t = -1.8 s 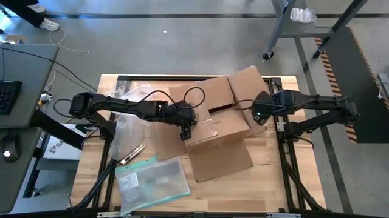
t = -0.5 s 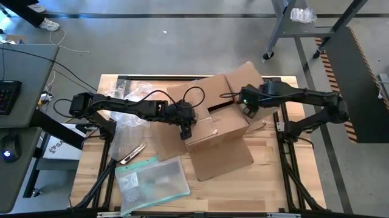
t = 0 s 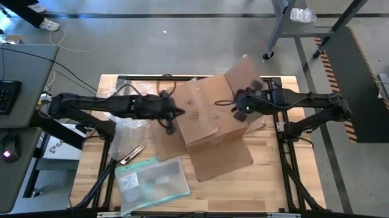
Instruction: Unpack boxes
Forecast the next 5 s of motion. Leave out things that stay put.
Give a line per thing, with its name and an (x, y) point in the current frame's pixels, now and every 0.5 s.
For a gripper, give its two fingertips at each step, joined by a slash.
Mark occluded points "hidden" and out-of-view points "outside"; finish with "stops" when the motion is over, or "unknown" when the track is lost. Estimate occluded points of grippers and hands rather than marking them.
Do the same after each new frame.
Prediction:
brown cardboard box: (213, 122) (213, 122) (220, 134) (220, 134) (219, 134) (219, 134) (222, 125) stops
clear bubble wrap: (129, 117) (129, 117) (135, 107) stops
robot's left gripper: (186, 112)/(186, 112) (174, 113)/(174, 113) (187, 106)/(187, 106) (175, 96)/(175, 96) (175, 113)/(175, 113) (176, 116)/(176, 116) (173, 118)/(173, 118) (173, 119)/(173, 119) (173, 118)/(173, 118) (172, 109)/(172, 109) (173, 99)/(173, 99)
robot's right gripper: (237, 100)/(240, 94) (213, 108)/(215, 103) (191, 103)/(193, 96) (180, 105)/(182, 99) (194, 110)/(195, 103) (223, 122)/(223, 116) (226, 109)/(227, 103) (233, 111)/(234, 106) (237, 118)/(237, 115) (237, 138)/(233, 135) (232, 170)/(228, 165)

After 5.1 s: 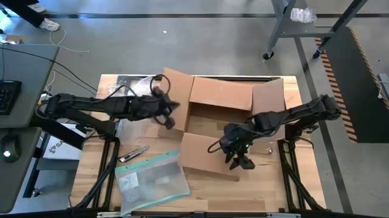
brown cardboard box: (221, 123) (221, 123) (222, 123) (222, 117) (220, 117) (219, 117) (219, 117) (220, 114) (214, 115) (210, 106) (209, 107)
robot's left gripper: (179, 103)/(179, 103) (190, 131)/(190, 131) (190, 134)/(190, 134) (188, 137)/(188, 137) (182, 125)/(182, 125) (191, 142)/(190, 145) (207, 156)/(202, 167) (205, 140)/(204, 142) (191, 88)/(191, 88) (166, 61)/(166, 61) (199, 75)/(199, 75)
robot's right gripper: (230, 169)/(227, 164) (219, 123)/(219, 115) (226, 96)/(227, 91) (230, 63)/(234, 57) (237, 62)/(242, 57) (240, 86)/(242, 78) (244, 115)/(243, 107) (250, 120)/(248, 111) (268, 122)/(266, 111) (257, 125)/(255, 116) (251, 103)/(253, 94)

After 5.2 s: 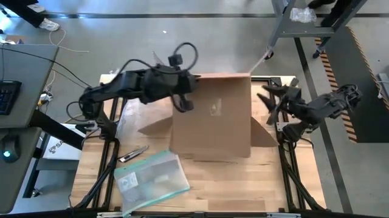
brown cardboard box: (210, 111) (227, 117) (235, 121) (231, 120) (217, 112) (207, 117) (205, 119) (205, 119) (206, 119) (206, 119) (209, 119)
robot's left gripper: (200, 75)/(200, 75) (198, 80)/(198, 80) (232, 93)/(232, 93) (235, 90)/(235, 90) (225, 82)/(225, 82) (226, 82)/(227, 89) (187, 94)/(188, 102) (153, 131)/(156, 137) (133, 146)/(138, 153) (134, 148)/(136, 152) (141, 139)/(144, 142)
robot's right gripper: (256, 94)/(261, 87) (252, 103)/(257, 98) (231, 108)/(234, 102) (248, 112)/(252, 108) (267, 137)/(270, 134) (272, 124)/(273, 119) (236, 133)/(236, 126) (226, 144)/(225, 138) (223, 144)/(222, 138) (223, 146)/(222, 139) (228, 133)/(228, 126)

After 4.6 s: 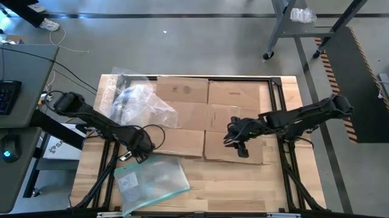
silver utility knife: (134, 153) hidden hidden hidden (189, 118) (190, 117) (187, 118) (185, 119) (192, 114) (194, 109) (194, 109)
robot's left gripper: (135, 148)/(137, 151) (147, 135)/(150, 138) (182, 115)/(185, 118) (186, 107)/(188, 110) (191, 111)/(193, 113) (192, 111)/(194, 113) (188, 110)/(191, 112) (182, 117)/(185, 119) (197, 105)/(200, 108) (190, 92)/(195, 98) (167, 104)/(171, 110)
robot's right gripper: (225, 146)/(223, 140) (226, 131)/(227, 124) (204, 142)/(204, 132) (191, 127)/(196, 117) (188, 116)/(192, 108) (195, 113)/(199, 108) (199, 121)/(202, 115) (224, 127)/(227, 120) (227, 127)/(231, 120) (235, 127)/(239, 121) (239, 135)/(241, 128)

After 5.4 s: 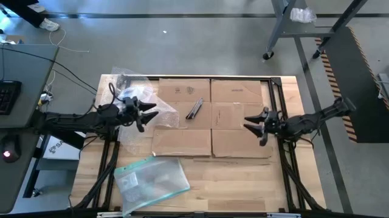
robot's left gripper: (157, 105)/(159, 111) (150, 109)/(151, 113) (154, 113)/(154, 115) (154, 111)/(154, 113) (154, 117)/(154, 119) (155, 119)/(155, 121) (157, 124)/(157, 125) (154, 120)/(154, 122) stops

